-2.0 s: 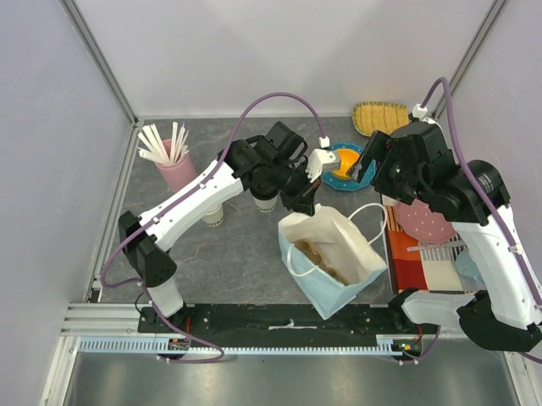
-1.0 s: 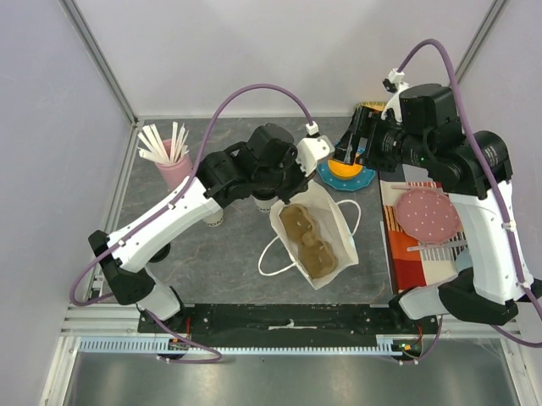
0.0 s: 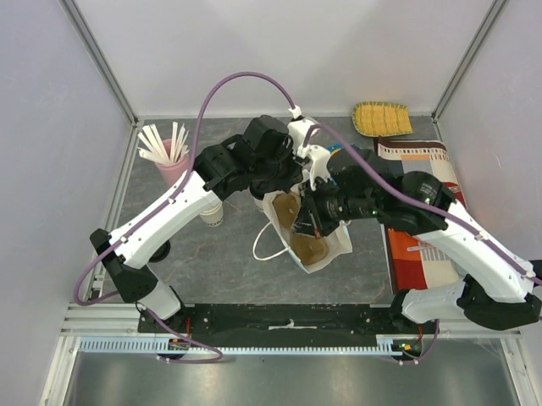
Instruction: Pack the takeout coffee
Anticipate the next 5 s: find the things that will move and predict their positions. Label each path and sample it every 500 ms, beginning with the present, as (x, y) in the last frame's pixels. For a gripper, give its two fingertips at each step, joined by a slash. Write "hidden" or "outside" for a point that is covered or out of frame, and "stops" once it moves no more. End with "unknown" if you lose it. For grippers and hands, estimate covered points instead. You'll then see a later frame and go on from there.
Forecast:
light blue paper bag: (307, 222) (316, 240) (314, 244) (314, 238) (313, 229) (313, 223) (315, 219) (316, 216) (317, 214) (314, 216) (318, 210)
brown cardboard cup carrier: (301, 229) (308, 248) (309, 252) (309, 246) (308, 240) (309, 235) (311, 233) (314, 231) (315, 230) hidden (313, 219)
robot's left gripper: (303, 179)/(303, 179) (300, 194)/(300, 194) stops
robot's right gripper: (292, 227)/(292, 227) (308, 226)/(308, 226) (311, 241)/(311, 241) (309, 252)/(309, 252) (317, 250)/(317, 250) (317, 248)/(317, 248) (326, 252)/(326, 252) (323, 253)/(323, 253) (314, 228)/(314, 228) (312, 224)/(312, 224) (314, 221)/(314, 221)

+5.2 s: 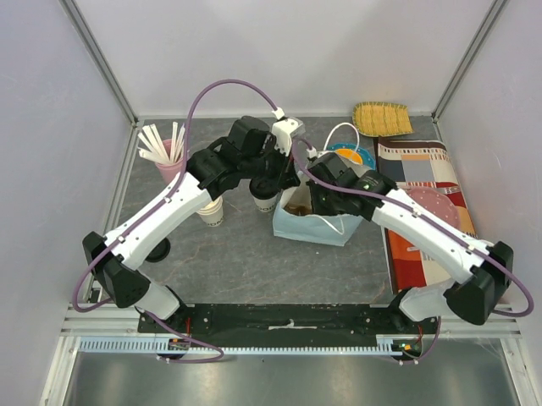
light blue paper bag: (321, 206) (326, 226) (332, 226) stops
brown cardboard cup carrier: (313, 219) (316, 235) hidden (320, 238) stops
robot's left gripper: (300, 184)/(300, 184) (304, 188)/(304, 188) (302, 179)/(313, 186) (286, 151)/(307, 166) (255, 143)/(280, 156) (240, 158)/(265, 168) (232, 162)/(257, 169) (235, 163)/(262, 171) (255, 164)/(278, 177) (258, 173)/(279, 185) (257, 174)/(276, 186)
robot's right gripper: (314, 215)/(314, 214) (313, 202)/(319, 200) (312, 191)/(325, 187) (304, 179)/(323, 174) (294, 137)/(327, 135) (329, 108)/(362, 114) (336, 105)/(368, 111) (336, 112)/(368, 119) (341, 122)/(373, 129) stops

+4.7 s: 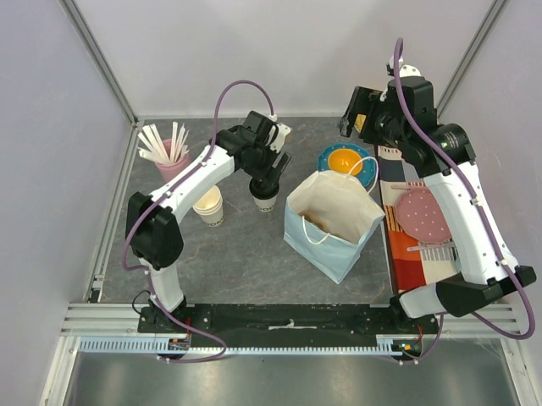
coffee cup with black lid: (264, 192) (264, 192) (263, 191) (263, 191) (265, 192) (266, 192) (266, 192) (265, 191) (252, 190) (240, 198) (238, 200)
robot's left gripper: (257, 172)/(276, 184) (258, 176)/(277, 188) (259, 177)/(277, 188) (259, 176)/(279, 189) (257, 174)/(278, 188) (257, 179)/(279, 193) (258, 178)/(277, 190) (259, 176)/(275, 187) (266, 182)/(269, 184) (264, 180)/(270, 185) (246, 159)/(253, 181)

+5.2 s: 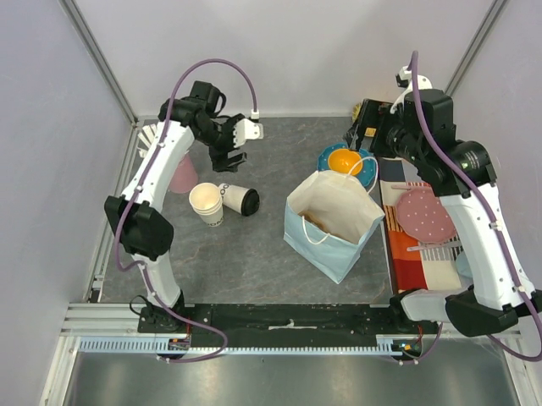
coffee cup with black lid: (239, 199) (239, 199) (239, 201) (239, 200) (237, 203) (241, 200) (251, 168) (255, 120) (258, 115) (264, 119) (265, 118)
robot's left gripper: (237, 147)/(238, 171) (252, 168)/(244, 191) (249, 177)/(237, 197) (248, 185)/(235, 204) (245, 195)/(232, 214) (247, 198)/(237, 214) (265, 159)/(258, 180) (257, 109)/(264, 133) (259, 102)/(265, 131) (266, 105)/(271, 134) (268, 105)/(272, 134)
robot's right gripper: (347, 135)/(380, 139) (348, 142)/(381, 146) (349, 148)/(382, 151) (346, 148)/(379, 151) (346, 148)/(378, 151) (345, 148)/(378, 150) (345, 130)/(377, 133) (328, 86)/(352, 96) (277, 86)/(298, 99) (274, 93)/(290, 107) (275, 100)/(284, 110)

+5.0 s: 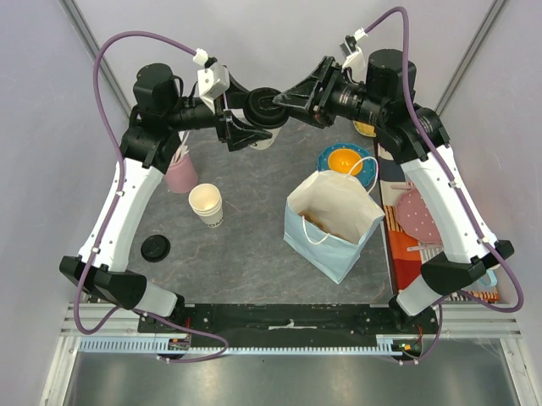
coffee cup with black lid: (265, 118) (269, 122) (276, 132) (292, 164) (297, 176) (295, 187) (299, 183) (303, 185) (303, 167) (293, 157) (293, 155)
robot's left gripper: (268, 105)/(273, 134) (270, 106)/(275, 135) (280, 121)/(281, 149) (300, 159)/(292, 187) (305, 165)/(296, 194) (304, 181)/(289, 207) (310, 176)/(293, 200) (314, 183)/(296, 207) (305, 157)/(302, 189) (292, 142)/(300, 173) (291, 142)/(300, 172)
robot's right gripper: (275, 100)/(284, 109) (277, 99)/(286, 109) (298, 88)/(315, 98) (315, 149)/(331, 119) (330, 165)/(335, 151) (329, 183)/(332, 160) (327, 196)/(325, 170) (325, 198)/(322, 174) (322, 143)/(335, 130) (321, 114)/(334, 118) (310, 136)/(322, 137)

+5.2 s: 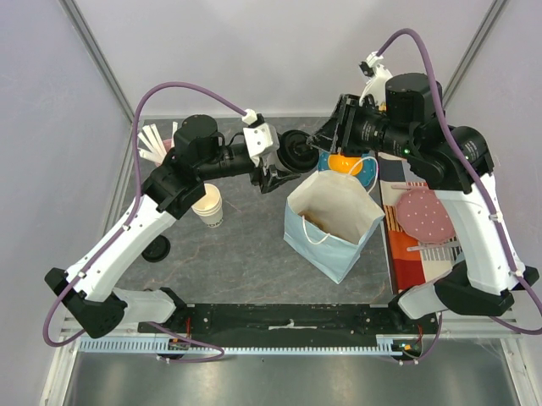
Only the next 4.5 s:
coffee cup with black lid: (293, 155) (293, 155) (294, 155) (299, 157) (304, 158) (317, 155) (331, 157) (337, 162) (336, 171) (333, 191)
robot's left gripper: (292, 143)/(301, 173) (292, 144)/(301, 174) (292, 144)/(301, 175) (296, 146)/(305, 177) (297, 150)/(306, 184) (294, 147)/(304, 182) (286, 152)/(300, 183) (286, 149)/(302, 178) (287, 139)/(306, 165) (292, 169)/(303, 182)
robot's right gripper: (309, 140)/(320, 140) (311, 144)/(316, 144) (313, 145)/(313, 145) (318, 147)/(318, 147) (326, 149)/(326, 149) (345, 144)/(345, 144) (364, 148)/(364, 148) (362, 150)/(362, 150) (357, 160)/(357, 160) (354, 188)/(354, 188)

